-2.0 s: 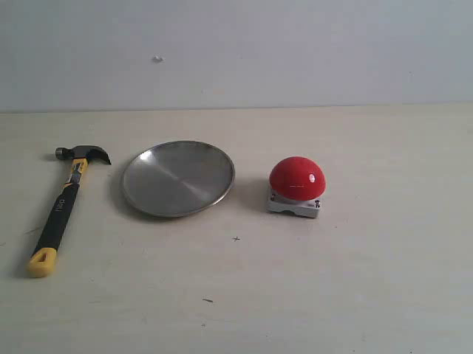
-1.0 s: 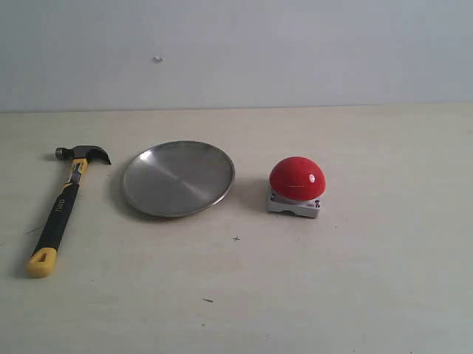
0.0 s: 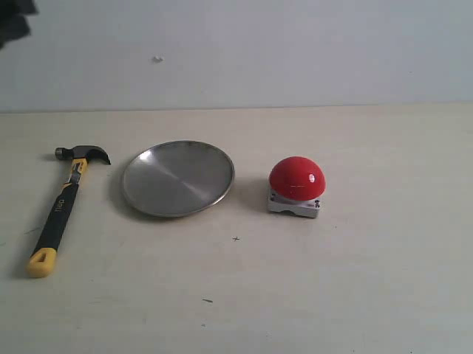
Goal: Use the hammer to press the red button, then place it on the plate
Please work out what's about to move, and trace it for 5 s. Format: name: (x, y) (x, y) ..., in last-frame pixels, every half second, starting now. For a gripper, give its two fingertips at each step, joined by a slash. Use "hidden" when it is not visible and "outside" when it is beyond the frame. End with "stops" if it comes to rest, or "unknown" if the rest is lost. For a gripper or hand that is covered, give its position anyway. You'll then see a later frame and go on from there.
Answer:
black and yellow claw hammer: (64, 206) (64, 206) (64, 206) (64, 206) (64, 206) (61, 206) (67, 197) (83, 177) (88, 160) (93, 143) (98, 129)
robot's left gripper: (27, 31)/(27, 30) (51, 120)/(52, 120) (67, 151)/(92, 154) (61, 174)/(88, 172) (66, 169)/(92, 168) (69, 179)/(94, 178) (75, 174)/(92, 173) (98, 147)/(114, 146) (106, 124)/(122, 122) (114, 79)/(129, 76) (114, 76)/(129, 74)
robot's right gripper: outside outside outside outside outside outside outside outside outside outside (247, 170)/(258, 168)

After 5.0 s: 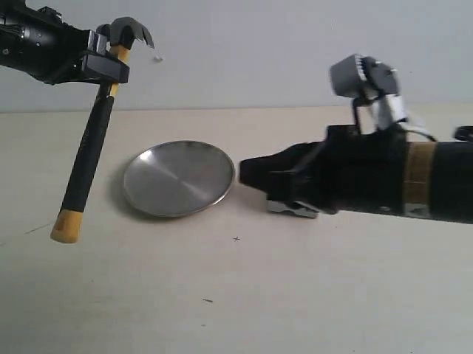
black and yellow claw hammer: (98, 129) (99, 126) (98, 125) (98, 123) (99, 123) (100, 123) (102, 123) (104, 124) (119, 140) (169, 143) (266, 119)
robot's left gripper: (114, 76)/(129, 74) (114, 73)/(130, 71) (113, 71)/(128, 69) (112, 71)/(127, 68) (104, 76)/(121, 74) (106, 75)/(122, 73) (110, 73)/(125, 70) (110, 72)/(125, 69) (97, 65)/(129, 58) (52, 31)/(65, 26) outside
robot's right gripper: (247, 170)/(258, 168) (93, 169)/(138, 170) (57, 133)/(105, 136) (67, 135)/(107, 138) (64, 137)/(96, 140) (66, 140)/(91, 142) (68, 141)/(89, 142) (73, 141)/(92, 143) (87, 152)/(106, 153) (130, 120)/(149, 121) (231, 73)/(252, 67)

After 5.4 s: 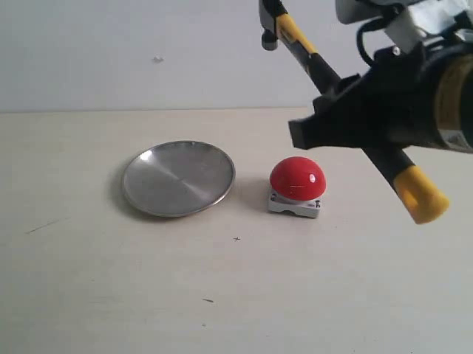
black and yellow claw hammer: (343, 100) (367, 149) (373, 189) (360, 202) (359, 195) (385, 143) (369, 171) (287, 119) (203, 127) (175, 155) (176, 164)
red dome button on grey base: (296, 187) (296, 187) (296, 187) (296, 187) (296, 187) (288, 187) (255, 189) stops
robot's right gripper: (312, 102)/(336, 95) (352, 180)/(375, 174) (343, 191)/(365, 184) (328, 182)/(348, 178) (331, 193)/(349, 191) (356, 173)/(376, 171) (361, 158)/(381, 156) (265, 103)/(279, 109) (183, 118)/(195, 130) (158, 142)/(163, 156) (163, 153)/(168, 168)

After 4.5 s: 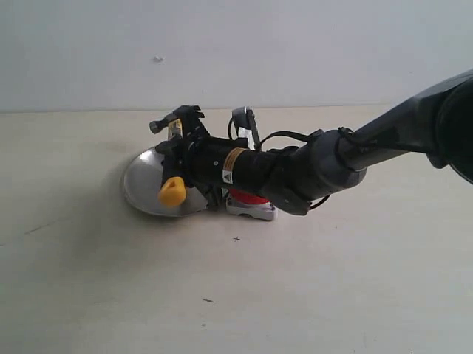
black and yellow claw hammer: (175, 155) (176, 164) (176, 167) (164, 184) (189, 186) (196, 193) (216, 194) (217, 201) stops
red dome button on grey base: (253, 189) (252, 189) (252, 189) (252, 190) (256, 189) (256, 189) (273, 178) (278, 176) stops
robot's right gripper: (158, 142)/(163, 156) (163, 153)/(168, 168) (154, 150)/(164, 177) (134, 161)/(152, 196) (159, 164)/(178, 194) (164, 174)/(185, 201) (189, 178)/(212, 201) (209, 194)/(232, 210) (229, 161)/(233, 165) (295, 112)/(295, 112) (385, 83)/(385, 83)

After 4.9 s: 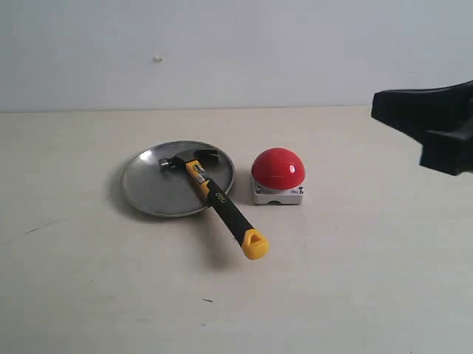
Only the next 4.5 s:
robot's right gripper: (370, 103)/(371, 103) (445, 30)/(445, 30) outside outside outside outside stops

